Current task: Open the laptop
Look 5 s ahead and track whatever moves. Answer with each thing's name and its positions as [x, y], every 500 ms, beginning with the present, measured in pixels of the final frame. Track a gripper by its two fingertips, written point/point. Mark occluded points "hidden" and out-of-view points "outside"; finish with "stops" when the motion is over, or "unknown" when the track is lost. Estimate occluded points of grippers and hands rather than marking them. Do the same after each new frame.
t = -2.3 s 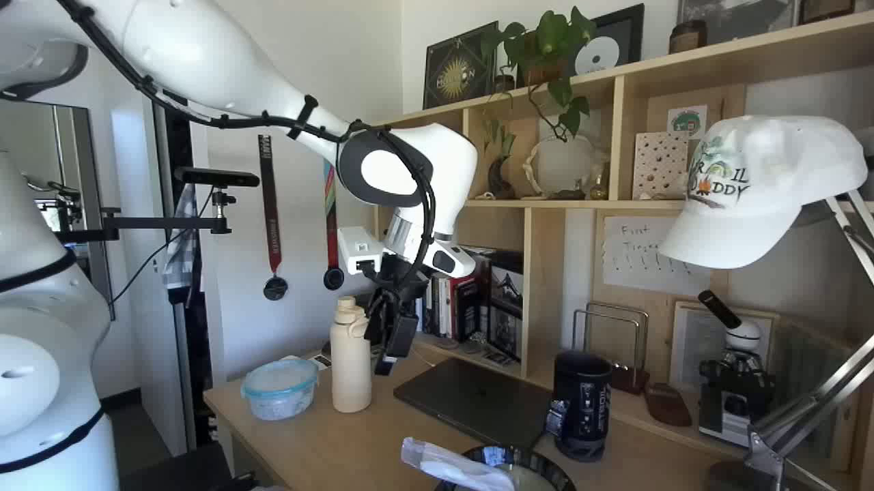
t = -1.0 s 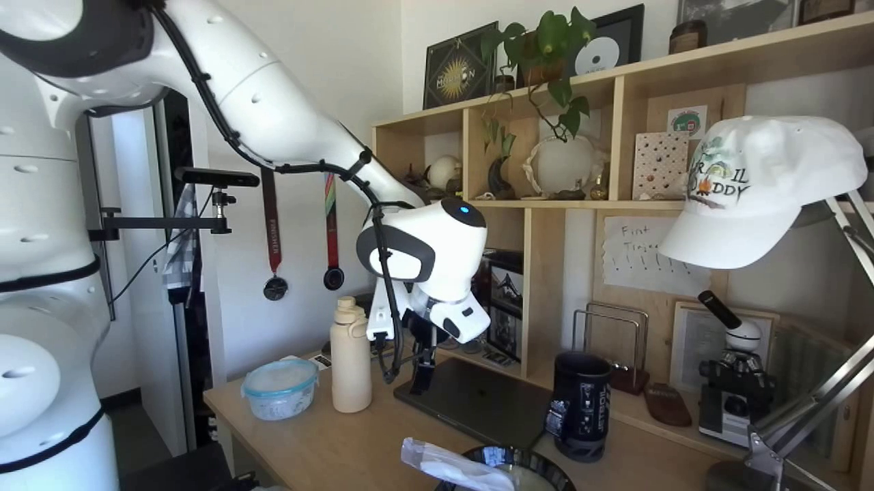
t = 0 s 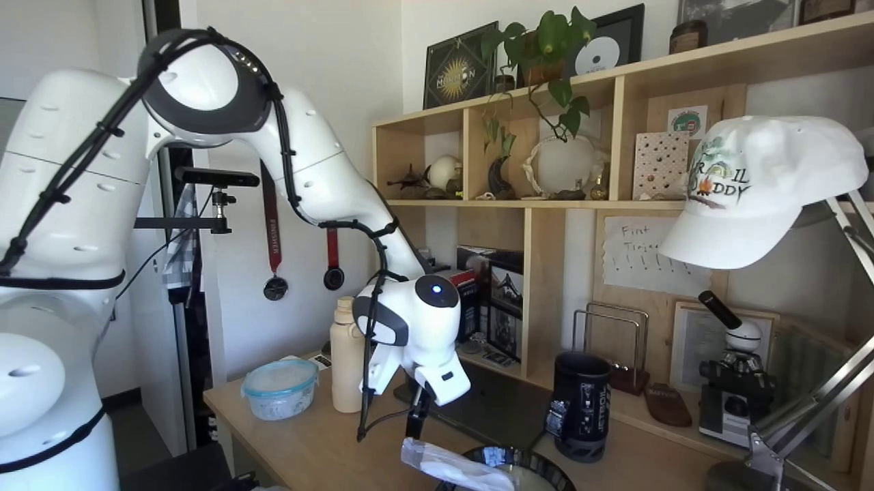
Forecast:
gripper: [416, 436]/[425, 398] [420, 451]/[429, 412] [424, 454]/[434, 417] [432, 445]/[443, 409] [444, 420]/[461, 386] [445, 422]/[464, 389] [444, 428]/[464, 395] [448, 422]/[467, 389] [449, 421]/[468, 387] [468, 393]/[483, 359] [454, 401]/[469, 367]

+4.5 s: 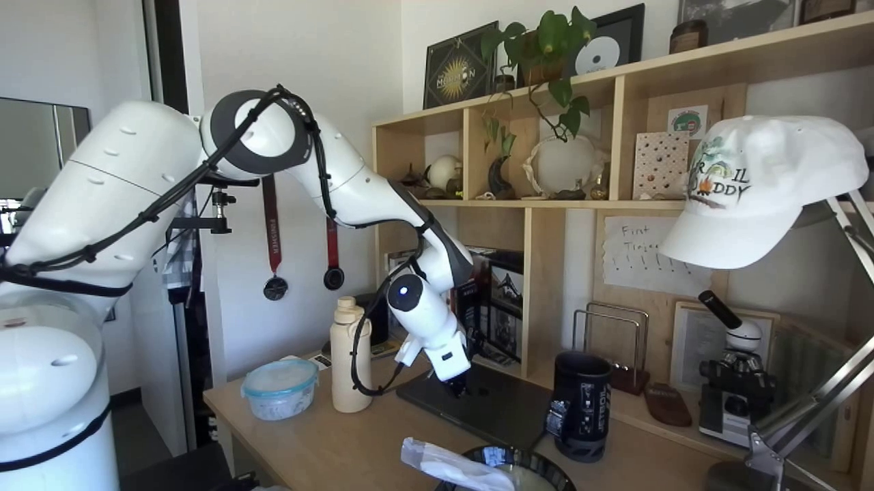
gripper: [467, 394]/[482, 360] [456, 399]/[470, 365] [440, 418]/[458, 385] [441, 424]/[459, 391] [445, 418]/[462, 385] [447, 417]/[464, 384] [447, 418]/[464, 385] stops

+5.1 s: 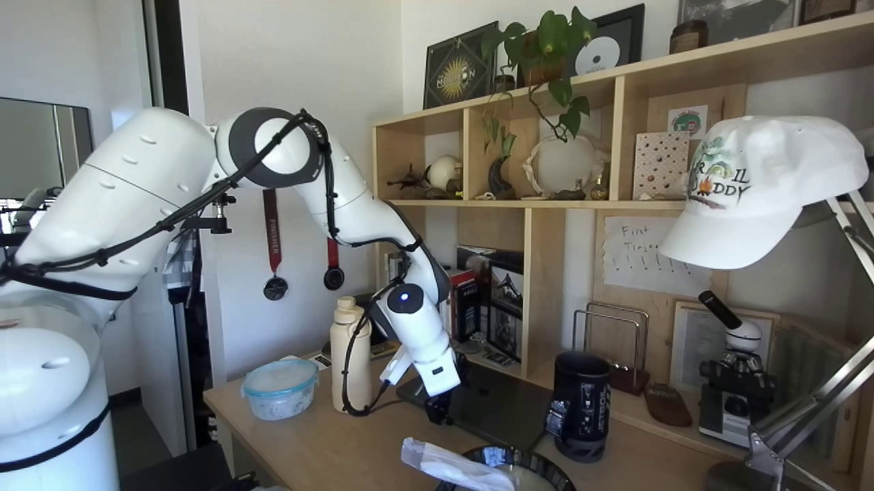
gripper: [449, 424]/[465, 390] [449, 424]/[464, 391] [448, 421]/[463, 388] [446, 410]/[461, 378] [458, 376]/[471, 345] [457, 377]/[470, 346] [449, 401]/[465, 369] [446, 410]/[463, 378] [445, 416]/[462, 384] stops

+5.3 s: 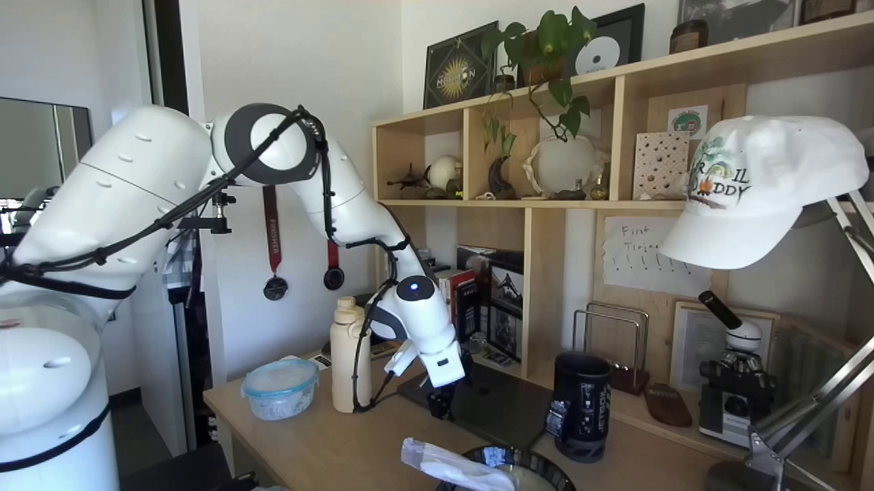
dark gray laptop: [481, 398] [481, 398] [482, 397] [482, 397] [482, 396] [482, 395] [483, 393] [483, 389] [484, 386] [486, 382] [487, 379]
gripper: [451, 420]/[468, 388] [452, 419]/[469, 387] [452, 413]/[469, 381] [452, 407]/[468, 374] [453, 395]/[467, 361] [456, 378]/[468, 344] [464, 356]/[471, 322] [467, 347]/[472, 313] [469, 342]/[472, 308] [473, 332]/[473, 298] [476, 321]/[473, 288]

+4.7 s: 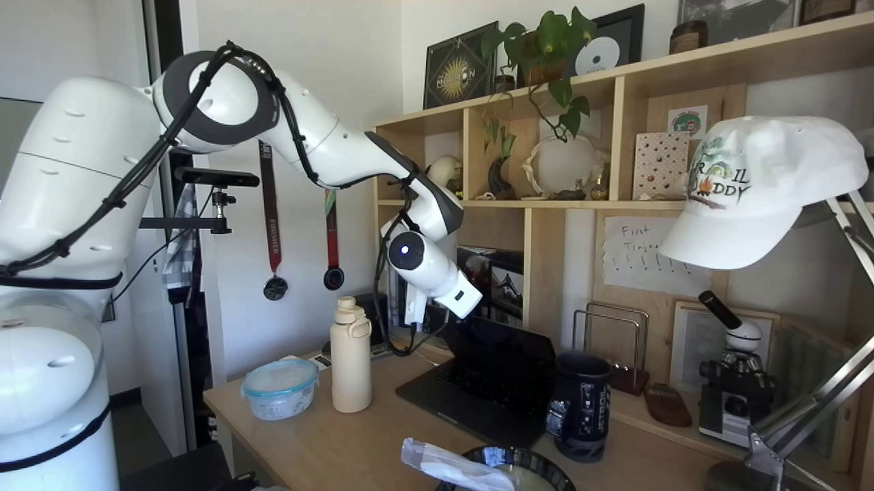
gripper: [474, 326]/[473, 294] [477, 317]/[472, 286] [477, 310]/[470, 279] [477, 303]/[467, 273] [479, 300]/[465, 272] [480, 299]/[464, 273] [484, 297]/[466, 272] [485, 295]/[466, 272] [480, 282]/[459, 261] [473, 278]/[454, 255] [447, 273]/[435, 247]

